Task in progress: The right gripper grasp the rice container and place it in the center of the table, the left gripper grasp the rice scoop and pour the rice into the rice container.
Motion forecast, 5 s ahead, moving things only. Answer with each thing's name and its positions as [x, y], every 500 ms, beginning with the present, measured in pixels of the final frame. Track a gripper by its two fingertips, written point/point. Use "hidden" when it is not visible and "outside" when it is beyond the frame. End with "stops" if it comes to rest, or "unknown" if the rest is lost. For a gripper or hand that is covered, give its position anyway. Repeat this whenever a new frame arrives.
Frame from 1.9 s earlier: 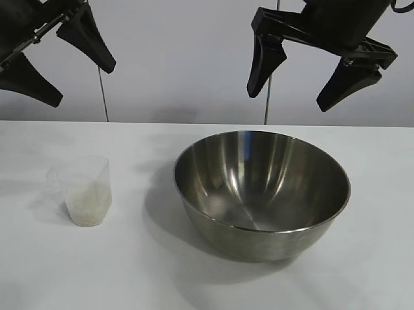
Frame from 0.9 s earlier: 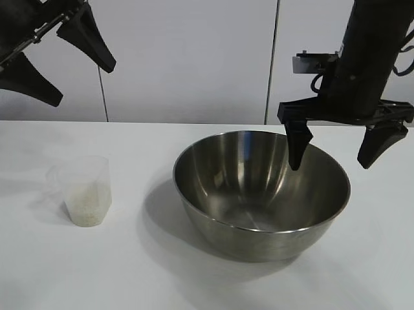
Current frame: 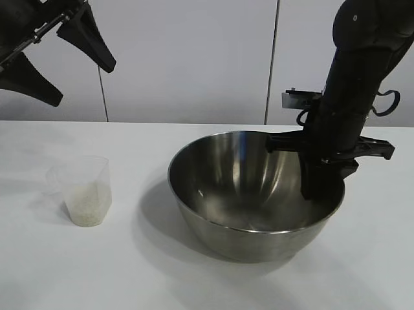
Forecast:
stainless steel bowl: [256, 196] [247, 183] [235, 173] [202, 183] [190, 194] [189, 199] stops
right gripper: [309, 198]/[325, 192] [308, 181]/[322, 177] [298, 173]/[311, 170] [268, 179]/[282, 175] [258, 187]/[270, 182] [247, 187]/[275, 186] [263, 112]/[316, 112] [373, 55]/[403, 58] outside outside outside

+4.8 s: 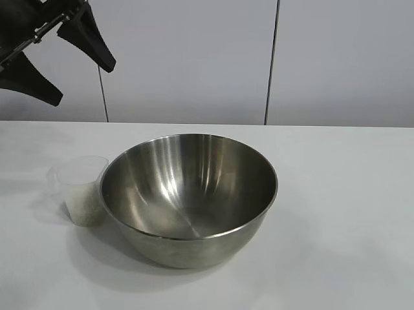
left gripper: [112, 69]/[59, 103] [112, 69]/[59, 102] [113, 66]/[60, 100] [91, 49]/[48, 66] [41, 68]/[21, 74] [21, 132]/[14, 148] [46, 188]/[33, 211] [44, 203]/[35, 224] [55, 192]/[43, 213] [65, 182]/[51, 204] [71, 197]/[58, 218]

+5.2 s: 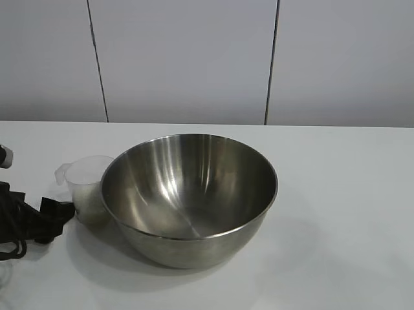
clear plastic measuring cup: [89, 189] [88, 188] [81, 186] [74, 184] [73, 138] [99, 90] [168, 127] [178, 135] [181, 131] stops
white rice: [93, 203] [93, 203] [85, 201] [77, 199] [74, 149] [97, 102] [160, 138] [183, 170] [190, 195] [190, 206] [190, 217]
left gripper: [73, 207]/[61, 227] [71, 193]/[65, 210] [64, 179]/[67, 199] [56, 170]/[69, 192] [52, 119]/[64, 149] [85, 59]/[86, 106] [167, 92]/[124, 158] [201, 107]/[153, 153] [211, 105]/[162, 145] [215, 110]/[162, 139] [217, 108]/[163, 134]

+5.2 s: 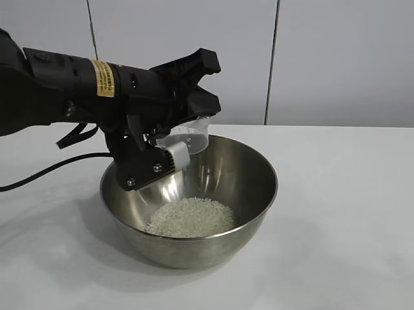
clear plastic measuring cup: [182, 127] [189, 122] [215, 106] [201, 102] [128, 131] [54, 160] [67, 177] [70, 186] [69, 193] [70, 197] [70, 197]
left gripper: [217, 106]/[163, 132] [223, 96]/[171, 130] [230, 69]/[193, 133] [191, 64]/[175, 144] [110, 104]/[107, 156] [29, 145]/[40, 169] [46, 159]/[60, 182] [51, 170]/[64, 192] [51, 179]/[60, 200] [49, 201]/[46, 223] [42, 196]/[28, 220]

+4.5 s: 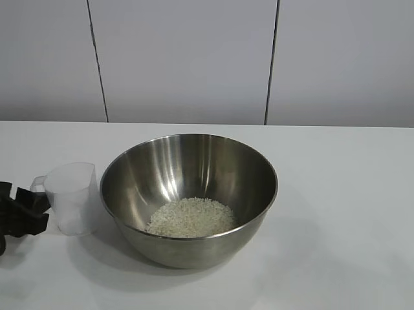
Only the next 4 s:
left gripper: [49, 201]/[47, 223] [42, 196]/[28, 220] [36, 184]/[12, 209] [32, 108]/[13, 115] outside outside outside outside outside

